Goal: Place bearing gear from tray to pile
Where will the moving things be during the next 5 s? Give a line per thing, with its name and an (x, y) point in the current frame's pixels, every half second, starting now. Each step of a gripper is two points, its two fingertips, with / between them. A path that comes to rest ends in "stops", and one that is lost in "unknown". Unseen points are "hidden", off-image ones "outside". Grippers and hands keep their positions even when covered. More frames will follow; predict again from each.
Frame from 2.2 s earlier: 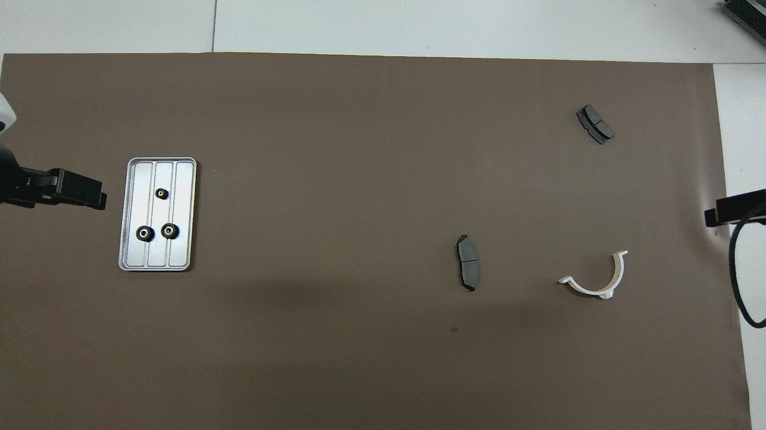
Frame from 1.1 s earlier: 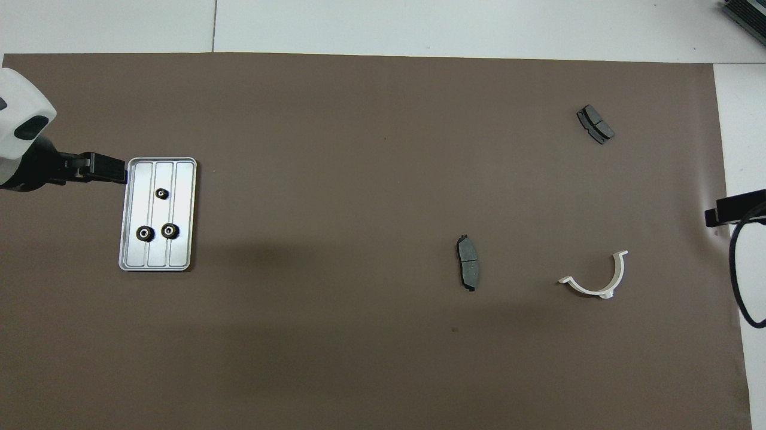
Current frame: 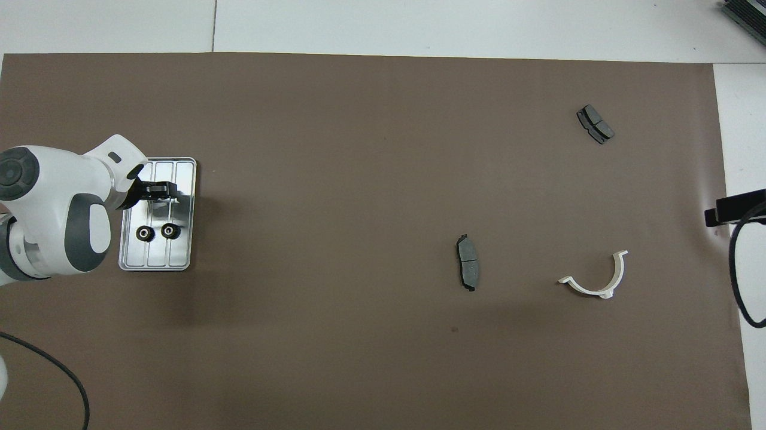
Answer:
small black bearing gear: (162, 193) (162, 193) (158, 185) (229, 178) (323, 182) hidden hidden (376, 209) stops
robot's left gripper: (172, 191)/(140, 193) (168, 193)/(151, 194) (162, 188)/(151, 188) (208, 170)/(196, 171) (354, 199)/(343, 202) (385, 205)/(372, 209) (362, 175)/(321, 192) (214, 157)/(172, 183) (179, 201)/(142, 225) (181, 218)/(158, 234) (178, 217)/(155, 233)
robot's right gripper: outside/(712, 217) outside/(712, 217) outside/(712, 217) outside/(712, 217) outside/(712, 217) outside/(720, 219) outside/(722, 220) outside/(708, 216) (658, 187)/(601, 191) (527, 160)/(478, 169) (429, 172)/(384, 174)

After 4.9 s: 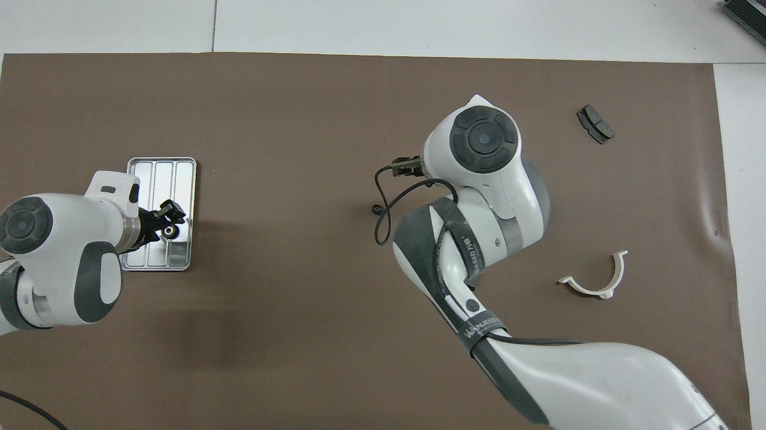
large black bearing gear: (170, 231) (170, 230) (171, 225) (157, 198) (161, 193) (166, 193) (171, 190) (180, 184) (207, 180) (310, 186) hidden
robot's left gripper: (178, 217)/(155, 234) (180, 216)/(159, 232) (174, 215)/(161, 224) (159, 186)/(145, 196) (166, 184)/(152, 192) (170, 184)/(156, 192) (175, 181)/(160, 189) (178, 178)/(163, 186) (212, 168)/(196, 175) (312, 176)/(297, 182) (392, 178)/(378, 184)
robot's right gripper: (451, 165)/(405, 169) (395, 189)/(353, 188) (392, 197)/(355, 196) (386, 198)/(368, 197) (382, 201)/(369, 200) (385, 204)/(371, 203) (379, 211)/(365, 209) (376, 214)/(366, 213) (392, 201)/(381, 199) (470, 154)/(459, 153) (567, 143)/(556, 142)

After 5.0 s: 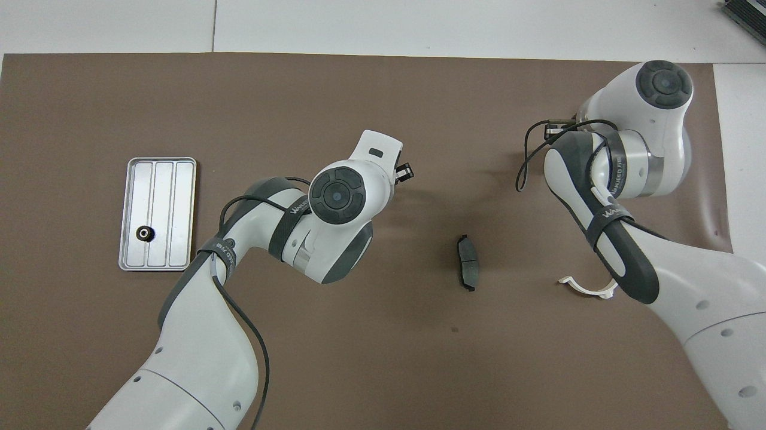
large black bearing gear: (145, 233) (145, 233) (145, 233) hidden (145, 233) (145, 233) (145, 233) (145, 233) (148, 231) (156, 202) (280, 190)
robot's left gripper: (392, 177)/(378, 184) (393, 179)/(380, 185) (401, 180)/(371, 196) (293, 143)/(255, 173) (156, 169)/(112, 189) (163, 211)/(123, 228) (159, 219)/(129, 232) (155, 221)/(127, 234) (150, 221)/(136, 227) (158, 192)/(142, 198) (288, 176)/(273, 183)
robot's right gripper: (569, 143)/(558, 143) (601, 155)/(582, 152) (601, 151)/(559, 146) (511, 148)/(470, 145) (429, 180)/(388, 179) (417, 199)/(377, 199) (410, 197)/(385, 197) (404, 196)/(389, 196) (415, 190)/(401, 190) (480, 161)/(465, 162) (541, 148)/(526, 149)

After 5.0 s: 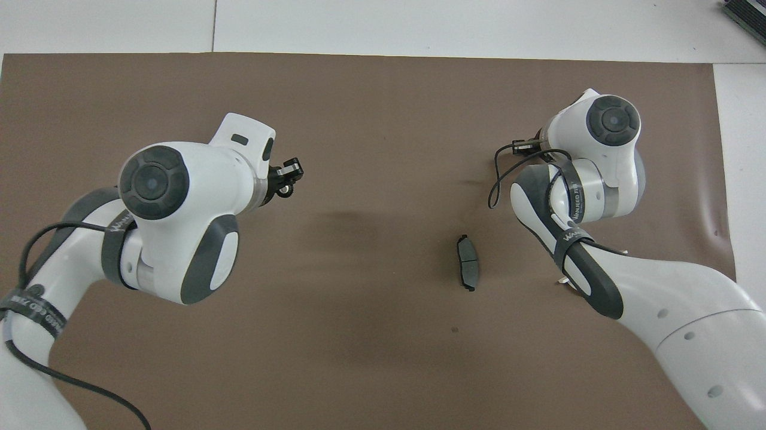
large black bearing gear: (285, 190) hidden hidden (381, 191) (381, 191) hidden hidden hidden hidden hidden hidden
robot's left gripper: (292, 177)/(277, 184) (388, 182)/(374, 189) (394, 175)/(368, 188) (366, 153)/(329, 176) (255, 138)/(211, 159) (208, 155)/(159, 166) (182, 178)/(130, 174) stops
robot's right gripper: (543, 148)/(528, 149) (553, 145)/(534, 147) (553, 140)/(516, 144) (506, 147)/(468, 149) (429, 169)/(389, 174) (406, 181)/(368, 188) (397, 190)/(367, 197) (391, 191)/(375, 195) (392, 190)/(377, 194) (429, 171)/(415, 174) (530, 149)/(514, 151)

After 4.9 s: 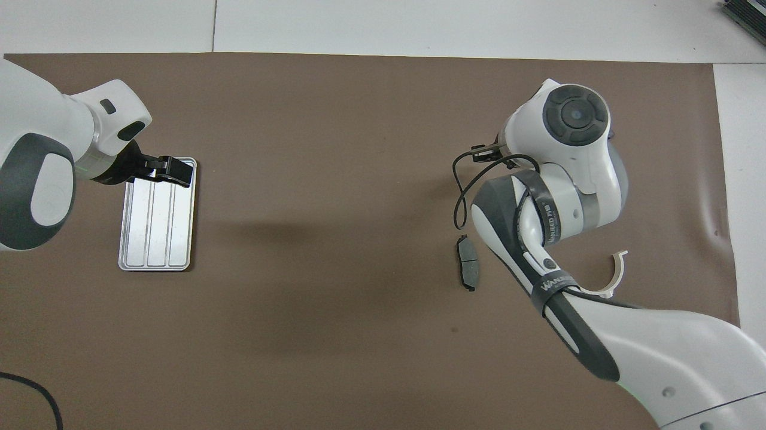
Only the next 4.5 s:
robot's left gripper: (184, 179)/(133, 175) (185, 180)/(134, 176) (186, 180)/(135, 176) (187, 180)/(135, 176) (164, 184)/(108, 179) (140, 203)/(79, 198) stops
robot's right gripper: (507, 152)/(491, 154) (590, 156)/(574, 158) (576, 184)/(561, 185) (574, 187)/(538, 189) (608, 180)/(559, 182) (667, 190)/(610, 189) (692, 200)/(634, 197) (700, 195)/(641, 191) (741, 195)/(676, 189) (763, 204)/(694, 197)

